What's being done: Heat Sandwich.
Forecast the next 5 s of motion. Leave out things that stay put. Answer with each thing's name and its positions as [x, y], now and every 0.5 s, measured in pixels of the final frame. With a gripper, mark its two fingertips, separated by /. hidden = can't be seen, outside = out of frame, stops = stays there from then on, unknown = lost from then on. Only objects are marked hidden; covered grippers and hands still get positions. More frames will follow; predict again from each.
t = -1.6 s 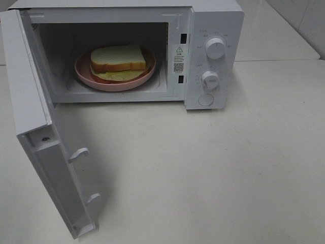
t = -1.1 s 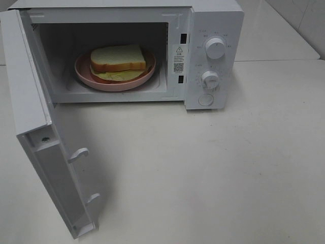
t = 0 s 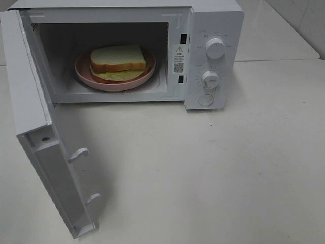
microwave door: [45, 117] [45, 117] [45, 117] [45, 117] [45, 117] [45, 117] [61, 109] [94, 87] [105, 71] [105, 66] [105, 62]
left gripper: outside outside outside outside outside outside [23, 78]/[25, 82] [61, 71]/[63, 74] [92, 60]/[95, 63] [126, 53]/[129, 56] [150, 50]/[154, 52]

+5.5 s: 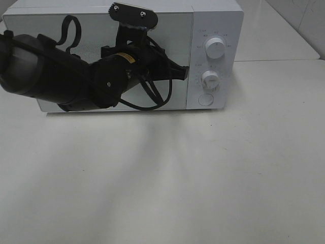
left gripper: [159, 51]/[163, 53] [159, 73]/[162, 76] [159, 96]/[162, 99] [158, 118]/[161, 122] outside outside outside outside outside outside outside

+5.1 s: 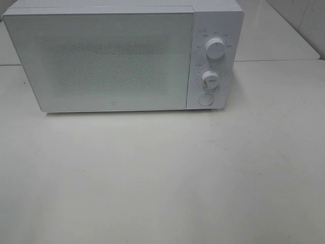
right gripper: outside outside outside outside outside outside outside outside [271, 54]/[275, 48] [250, 65]/[254, 61] [232, 73]/[240, 70]

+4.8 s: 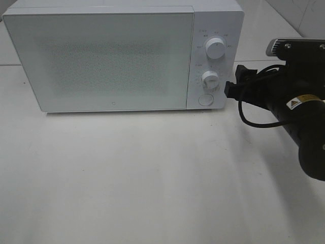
right gripper: [237, 72]/[242, 68] [224, 75]/[236, 72] [212, 78]/[231, 76] [200, 81]/[225, 80] [197, 80]/[225, 80] [195, 80]/[224, 79] [197, 79]/[220, 79] [200, 79]/[219, 79] [201, 77]/[219, 81] [203, 74]/[217, 85] [206, 72]/[214, 87]

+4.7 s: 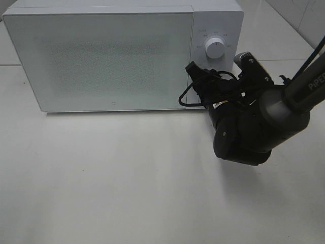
right gripper: [205, 73]/[216, 86] [207, 72]/[213, 87] [210, 70]/[210, 88] [212, 70]/[207, 88] [212, 70]/[207, 88] [211, 68]/[204, 100] [210, 69]/[205, 113] [200, 80]/[205, 120] [188, 101]/[201, 117] [193, 154]/[200, 162] [230, 187]/[235, 193]

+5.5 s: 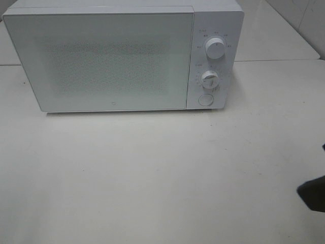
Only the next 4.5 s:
right gripper: [297, 190]/[300, 195] outside outside outside outside outside outside outside outside [288, 71]/[291, 64]

